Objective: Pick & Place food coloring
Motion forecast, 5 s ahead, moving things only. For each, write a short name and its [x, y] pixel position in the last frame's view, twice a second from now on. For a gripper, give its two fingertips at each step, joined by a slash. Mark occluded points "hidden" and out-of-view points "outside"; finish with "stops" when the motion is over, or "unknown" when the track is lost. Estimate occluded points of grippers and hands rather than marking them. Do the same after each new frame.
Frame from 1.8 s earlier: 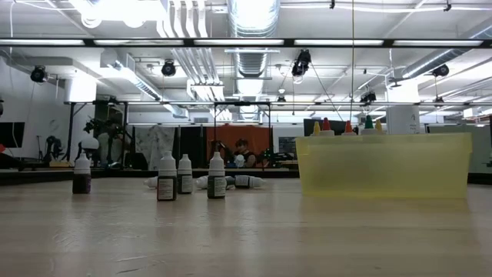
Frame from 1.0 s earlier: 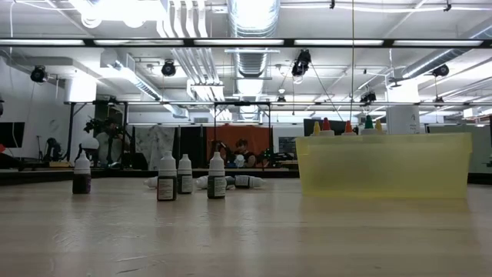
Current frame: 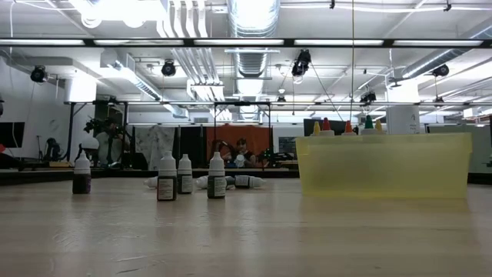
brown food coloring bottle: hidden hidden hidden hidden hidden [344, 143] hidden hidden [319, 80] [326, 90] [335, 111]
robot's right gripper: outside outside outside [327, 46]/[327, 48] [343, 101]/[343, 103] [344, 132]/[345, 133] [345, 138]/[346, 140] [359, 140]/[359, 141] [332, 91]/[331, 94] [334, 88]/[328, 88] [346, 116]/[339, 116]

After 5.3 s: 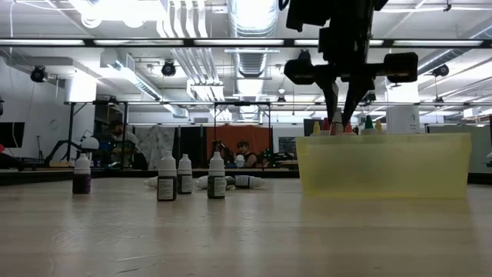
robot's right gripper: [341, 124]/[334, 124] [337, 157]/[331, 157] [340, 169]/[333, 168] [342, 169]/[333, 169] [345, 169]/[330, 168] [341, 143]/[327, 143] [302, 88]/[291, 92] [284, 57]/[277, 63] [286, 57]/[283, 61] [290, 51]/[290, 51] [306, 33]/[306, 33]

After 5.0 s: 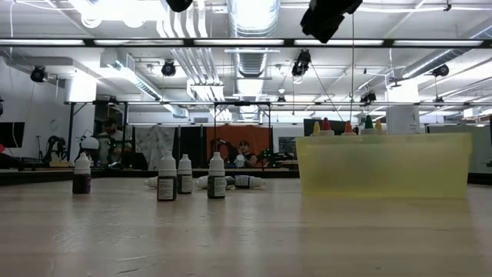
robot's left gripper: outside outside outside outside outside [97, 9]/[97, 8] [73, 50]/[73, 49] [63, 72]/[59, 52] [82, 78]/[80, 64] [47, 105]/[42, 91] [55, 118]/[52, 111]
robot's right gripper: [306, 33]/[306, 33] [312, 7]/[312, 7] [315, 18]/[315, 18] stops

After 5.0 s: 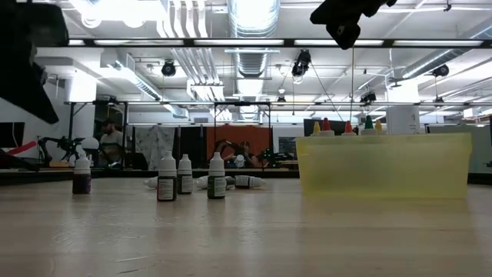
robot's left gripper: [55, 118]/[52, 111] [62, 149]/[61, 142] [78, 139]/[71, 135] [80, 145]/[72, 139] [84, 151]/[75, 147] [88, 160]/[79, 157] [90, 162]/[81, 159] [89, 173]/[80, 171] [83, 178]/[77, 176] [94, 164]/[87, 161] [92, 164]/[85, 162]

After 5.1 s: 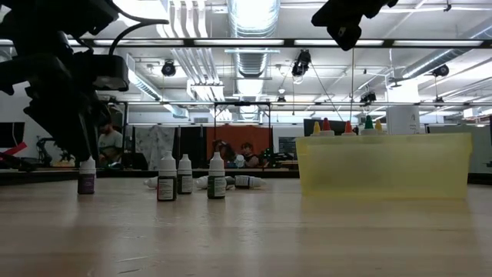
purple food coloring bottle: [87, 175] [87, 175] [87, 175] [87, 175] [87, 175] [87, 175] [88, 174] [94, 174] [131, 137] [173, 96] [209, 80]
robot's left gripper: [92, 163]/[86, 161] [95, 155]/[90, 153] [98, 146]/[92, 142] [96, 149]/[89, 146] [90, 160]/[83, 157] [86, 172]/[78, 170] [89, 171]/[82, 169] [91, 170]/[89, 169] [109, 140]/[108, 139] [171, 92]/[171, 91] [204, 80]/[203, 78]
robot's right gripper: [313, 23]/[313, 23] [313, 23]/[313, 23] [313, 23]/[313, 23] [316, 27]/[316, 27] [318, 29]/[318, 29] [318, 30]/[318, 30] [318, 30]/[318, 30] [318, 30]/[318, 30] [318, 30]/[318, 30] [323, 4]/[323, 4] outside

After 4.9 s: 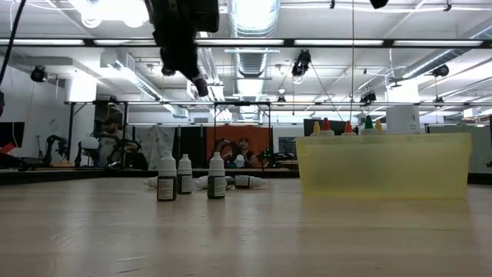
purple food coloring bottle: [198, 82] [250, 69] [277, 71] [297, 82] [312, 99] [319, 116] [314, 133] [310, 140] [309, 144] hidden hidden
robot's left gripper: [195, 81]/[195, 79] [246, 67]/[246, 65] [276, 71]/[276, 69] [294, 68]/[294, 66] [312, 82]/[313, 80] [311, 120]/[312, 119] [307, 128]/[308, 127] [304, 135]/[304, 134] stops
robot's right gripper: outside outside outside outside outside outside [362, 6]/[362, 6] stops

